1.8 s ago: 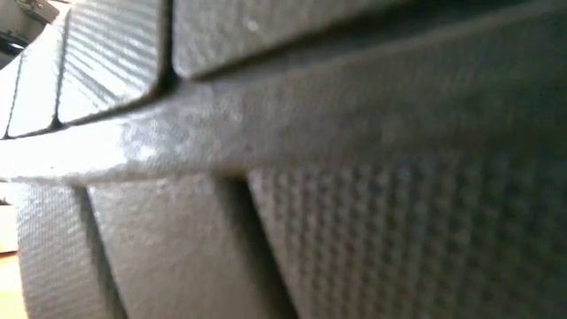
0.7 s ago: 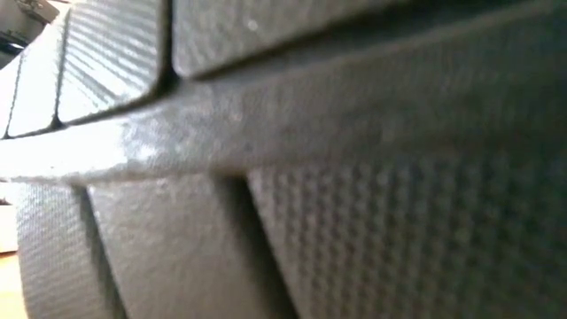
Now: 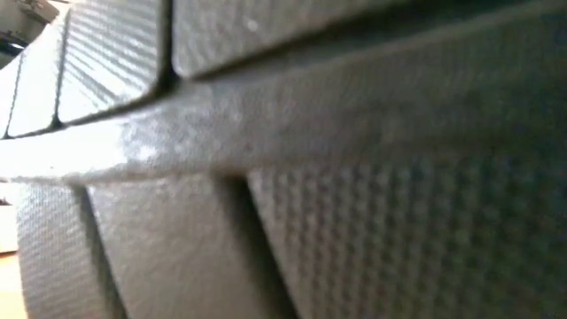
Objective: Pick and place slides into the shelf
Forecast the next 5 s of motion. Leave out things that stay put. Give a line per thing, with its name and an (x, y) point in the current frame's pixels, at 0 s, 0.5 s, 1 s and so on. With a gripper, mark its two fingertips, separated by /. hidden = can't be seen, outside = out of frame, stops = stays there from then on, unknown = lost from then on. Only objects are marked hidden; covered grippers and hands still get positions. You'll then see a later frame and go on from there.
black slide sandal: (301, 168) (301, 168) (301, 168) (301, 168) (293, 173) (286, 175) (305, 172) (333, 162) (335, 132) (337, 102) (337, 141)
robot's left gripper: (144, 124)/(144, 124) (127, 98)/(127, 98) outside (56, 53)/(56, 53) outside outside outside (2, 45)/(2, 45) (3, 63)/(3, 63) (6, 59)/(6, 59) (49, 71)/(49, 71)
robot's right gripper: (221, 111)/(221, 111) (270, 6)/(290, 58) outside/(295, 50) (256, 74)/(306, 120) (187, 137)/(261, 201) outside/(221, 126) (266, 99)/(311, 187) (348, 195)/(366, 259) (301, 195)/(310, 218) (264, 88)/(266, 94) (303, 58)/(304, 58)

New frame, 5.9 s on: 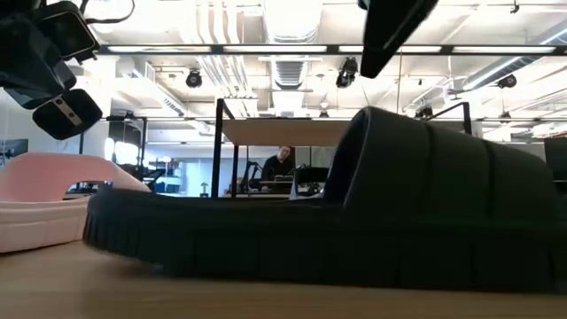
black slide sandal: (337, 213) (297, 210) (257, 208) (210, 185) (177, 169) (172, 179) (177, 197) (163, 198) (149, 198) stops
black slide sandal: (338, 197) hidden hidden (307, 191) (304, 193) stops
pink slide sandal: (44, 204) (44, 203) (44, 202) (38, 199) (29, 197) (27, 197) (27, 197) (22, 197) stops
robot's left gripper: (53, 86)/(53, 86) (53, 82)/(53, 82) (51, 90)/(51, 90) (52, 91)/(52, 91) (51, 105)/(51, 105) (51, 109)/(51, 109) (51, 107)/(51, 107) (51, 102)/(51, 102) stops
robot's right gripper: (358, 69)/(360, 89) (494, 146)/(525, 183) (322, 185)/(384, 216) (242, 140)/(279, 157) (203, 94)/(235, 117) (210, 113)/(235, 128) (251, 132)/(280, 147) (234, 151)/(264, 165) (194, 142)/(223, 161) (199, 108)/(219, 120) (200, 99)/(216, 110)

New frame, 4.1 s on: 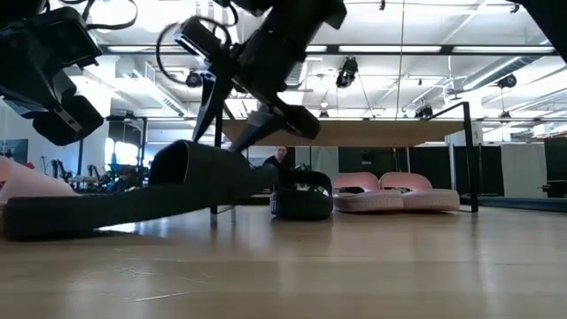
black slide sandal: (145, 195) (146, 198) (146, 201) (146, 201) (148, 201) (156, 201) (173, 200) (201, 198) stops
black slide sandal: (301, 196) (301, 196) (301, 196) (301, 196) (301, 196) (301, 196) (308, 196) (331, 195) (337, 195) stops
robot's left gripper: (49, 102)/(49, 102) (49, 103)/(49, 103) (50, 102)/(50, 102) (50, 106)/(50, 106) (96, 154)/(96, 154) (124, 192)/(124, 192) (184, 195)/(184, 195) (236, 149)/(236, 149) (242, 144)/(242, 144) (291, 164)/(291, 164) (233, 141)/(233, 141)
robot's right gripper: (194, 137)/(220, 153) (204, 105)/(224, 118) (198, 106)/(207, 113) (188, 134)/(189, 135) (201, 38)/(201, 39) (240, 39)/(241, 39) (243, 40)/(243, 40) (243, 39)/(244, 40) (255, 47)/(256, 47) (280, 44)/(280, 44) (345, 52)/(346, 53)

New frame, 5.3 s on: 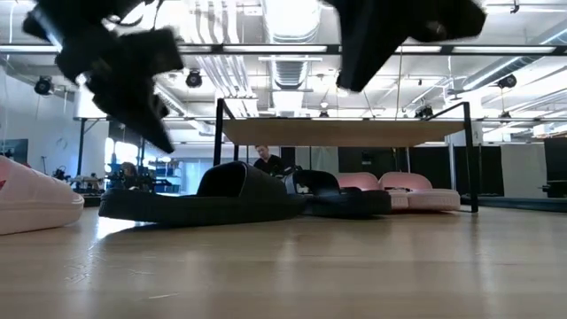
black slide sandal: (205, 198) (208, 199) (239, 199) (279, 198) (282, 199) (274, 199) (248, 197) (249, 196) stops
black slide sandal: (337, 195) (337, 195) (336, 195) (335, 195) (335, 195) (333, 195) (327, 196) (322, 196) (321, 196) (315, 195) (305, 194)
robot's left gripper: (171, 150)/(171, 150) (135, 216)/(135, 216) (188, 213)/(188, 213) (221, 216)/(221, 216) (190, 113)/(190, 113) (169, 68)/(169, 68) (162, 79)/(162, 79) (162, 77)/(162, 77) (162, 78)/(162, 78) (162, 78)/(162, 78) (155, 86)/(155, 86)
robot's right gripper: (342, 101)/(343, 101) (310, 126)/(311, 127) (312, 139)/(312, 139) (333, 141)/(334, 141) (337, 176)/(338, 177) (295, 228)/(296, 228) (249, 199)/(249, 200) (246, 186)/(246, 186) (345, 188)/(346, 188) (325, 199)/(326, 199) (290, 188)/(290, 188)

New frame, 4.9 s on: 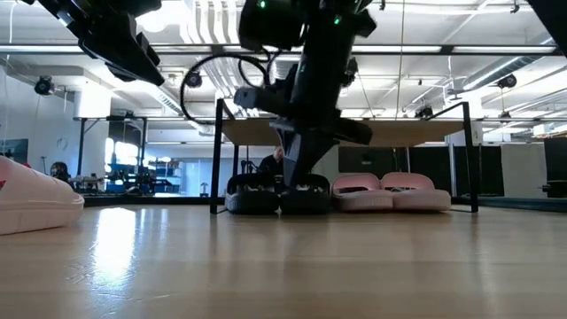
pink slide sandal: hidden hidden hidden hidden hidden hidden hidden (77, 39) (226, 13) (280, 83) (299, 106)
robot's left gripper: (161, 79)/(161, 79) (78, 80)/(78, 80) outside outside outside outside outside (90, 23)/(89, 23) (239, 17)/(239, 17) (281, 84)/(281, 84) (297, 110)/(299, 113)
robot's right gripper: (285, 186)/(286, 186) (307, 172)/(308, 172) (231, 123)/(232, 124) (195, 92)/(195, 93) (194, 92)/(195, 93) (199, 97)/(200, 98) (201, 48)/(202, 49) outside outside outside outside

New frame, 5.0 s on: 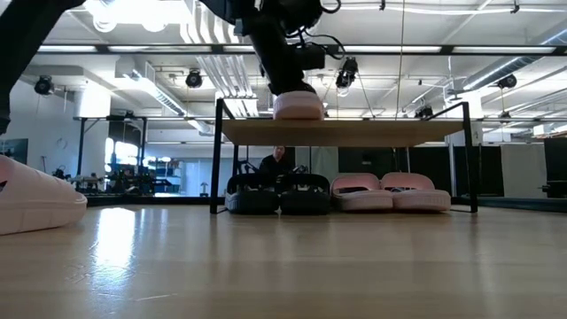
pink slide sandal: (20, 198) (20, 198) (20, 198) (20, 198) (20, 198) (121, 201) (187, 203) (187, 203) (192, 202) (220, 200) (230, 199)
robot's left gripper: (297, 110)/(299, 113) (298, 77)/(305, 80) (158, 10)/(143, 3) outside outside outside (156, 177)/(145, 178) (68, 102)/(55, 90) (45, 111)/(31, 104) (50, 112)/(37, 106) (51, 111)/(39, 105)
robot's right gripper: outside outside outside outside outside outside outside (250, 100)/(251, 101) (233, 175)/(249, 172) (245, 152)/(261, 147) (233, 181)/(245, 168)

